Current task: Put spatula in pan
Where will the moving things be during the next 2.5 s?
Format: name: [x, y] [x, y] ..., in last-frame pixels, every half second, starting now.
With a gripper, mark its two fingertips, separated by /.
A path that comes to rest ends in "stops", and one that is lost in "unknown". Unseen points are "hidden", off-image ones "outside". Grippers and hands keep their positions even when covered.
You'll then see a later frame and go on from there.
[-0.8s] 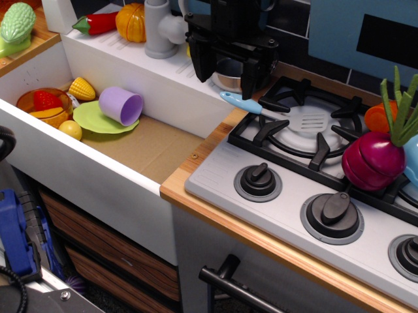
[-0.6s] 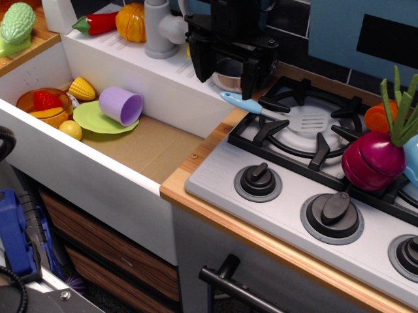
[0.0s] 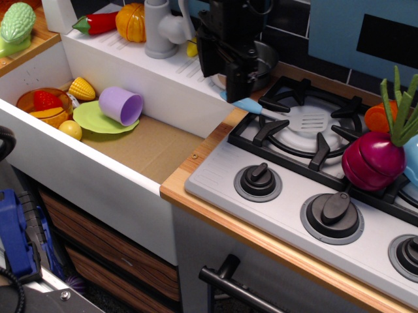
spatula with blue handle: [278, 115] [278, 115] [278, 115] [280, 112] [285, 107] [288, 103]
black robot gripper: [208, 76]/[233, 102] [213, 75]/[231, 104] [222, 83]/[237, 112] [234, 89]/[245, 113] [246, 92]/[255, 109] [257, 95]/[263, 105]

